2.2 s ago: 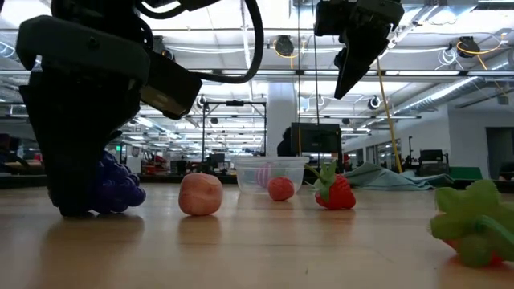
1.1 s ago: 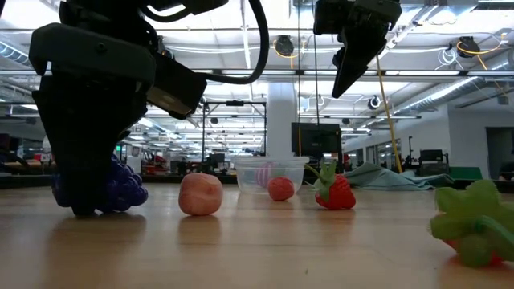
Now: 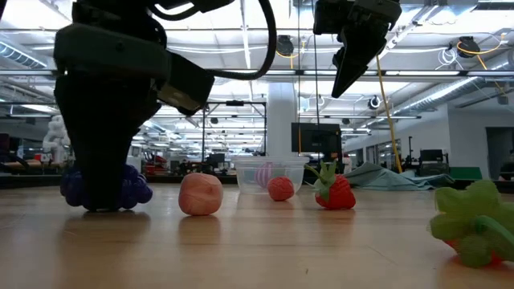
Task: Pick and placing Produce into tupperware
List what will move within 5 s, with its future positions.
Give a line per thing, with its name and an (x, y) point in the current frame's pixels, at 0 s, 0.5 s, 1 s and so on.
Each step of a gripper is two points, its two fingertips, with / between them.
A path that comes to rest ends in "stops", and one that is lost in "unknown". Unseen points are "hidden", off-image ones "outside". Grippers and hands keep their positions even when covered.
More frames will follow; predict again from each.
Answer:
purple toy grapes: (105, 185) (105, 181) (106, 178) (106, 174) (184, 137) (248, 109) (256, 125) (259, 153) (259, 170) stops
robot's left gripper: (106, 200)/(109, 206) (110, 194)/(113, 197) (110, 193)/(111, 196) (112, 186)/(113, 187) (188, 126)/(198, 120) (247, 116)/(259, 112) (257, 133)/(269, 130) (258, 155)/(270, 153) (259, 169)/(271, 169) (259, 171)/(272, 168) (261, 168)/(280, 165)
robot's right gripper: (338, 88)/(334, 97) (338, 88)/(334, 97) (338, 88)/(334, 97) (338, 88)/(334, 97) (338, 87)/(334, 97) (339, 88)/(335, 97) (338, 89)/(332, 97) (334, 94)/(330, 101) (332, 97)/(329, 103) stops

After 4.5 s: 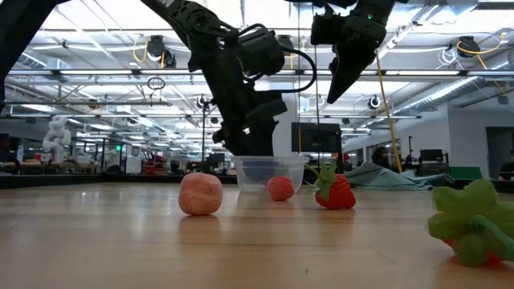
robot's left gripper: (259, 171)/(272, 168) (261, 168)/(280, 165) (257, 125)/(274, 118) (215, 50)/(227, 35) (200, 48)/(209, 34) (201, 48)/(210, 32) (203, 47)/(214, 30) stops
robot's right gripper: (332, 97)/(329, 103) (332, 97)/(329, 103) (332, 97)/(329, 103) (348, 72)/(338, 87) outside/(430, 39) outside/(481, 101) outside/(509, 133) outside/(511, 131) outside/(505, 128) outside/(486, 130) outside/(510, 157)

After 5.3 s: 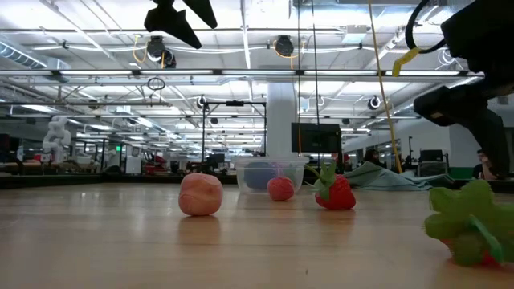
red toy apple: hidden hidden hidden hidden (511, 177) (507, 169) (504, 161) (381, 106) (277, 66) (258, 107) (259, 136)
robot's left gripper: (201, 48)/(216, 28) (201, 48)/(215, 29) (201, 48)/(215, 29) (201, 48)/(215, 29) (201, 48)/(215, 29) (201, 48)/(215, 29) (201, 48)/(216, 29) (201, 48)/(215, 29) (197, 55)/(210, 45) (179, 42)/(193, 33) (178, 42)/(192, 34)
robot's right gripper: outside/(510, 172) outside/(506, 173) outside/(511, 196) outside outside outside outside/(487, 189) (388, 114)/(353, 121) (271, 71)/(265, 76) (249, 121)/(248, 125) (255, 143)/(255, 147)

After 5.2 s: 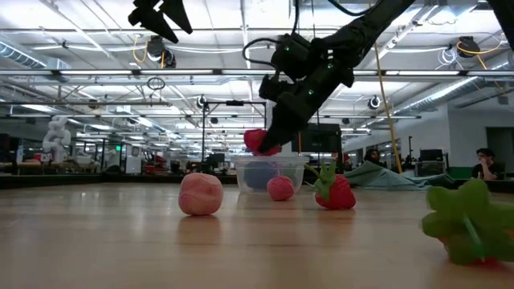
red toy apple: (263, 142) (267, 138) (267, 128) (263, 123) (264, 142) (264, 152) (264, 163) (264, 169) stops
robot's left gripper: (179, 42)/(192, 34) (179, 42)/(192, 34) (179, 42)/(192, 34) (179, 42)/(192, 34) (179, 42)/(192, 34) (179, 42)/(192, 34) (179, 42)/(192, 34) (179, 42)/(192, 34) (179, 42)/(192, 33) (190, 31)/(201, 12) (244, 62)/(253, 41)
robot's right gripper: (259, 149)/(260, 153) (265, 145)/(265, 146) (267, 136)/(266, 139) (263, 131)/(261, 134) (266, 153)/(263, 153) (265, 152)/(264, 154) (266, 154)/(264, 155) (267, 156)/(266, 152) (270, 60)/(268, 60) outside outside

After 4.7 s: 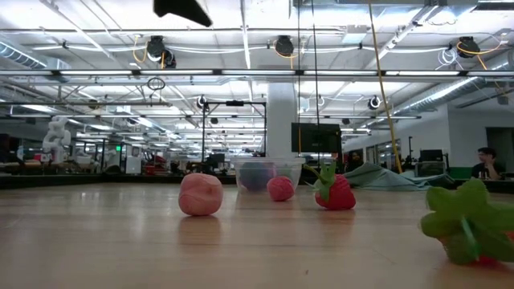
robot's left gripper: (209, 26)/(218, 0) (252, 99)/(263, 84) (262, 134)/(277, 120) (263, 164)/(279, 164) (266, 167)/(282, 167) (267, 168)/(284, 167) (269, 187)/(286, 189) (275, 188)/(293, 190) (274, 193)/(289, 195) (281, 192)/(290, 192) (281, 192)/(288, 192)

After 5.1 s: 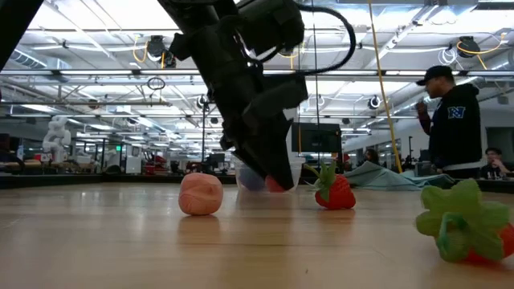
small pink-red toy lychee: (277, 181) (268, 103) (270, 124) (276, 144) (275, 154) (275, 166) (276, 174) (276, 177) (276, 179) stops
robot's left gripper: (281, 188)/(289, 187) (273, 112)/(280, 110) (272, 129)/(278, 127) (280, 148)/(287, 146) (279, 157)/(286, 156) (274, 159)/(287, 156) (290, 96)/(305, 83) (255, 28)/outside (227, 134)/(243, 119) (201, 166)/(213, 162) (192, 169)/(203, 164)
robot's right gripper: outside outside outside outside outside outside/(348, 0) outside/(349, 1) outside/(351, 3) stops

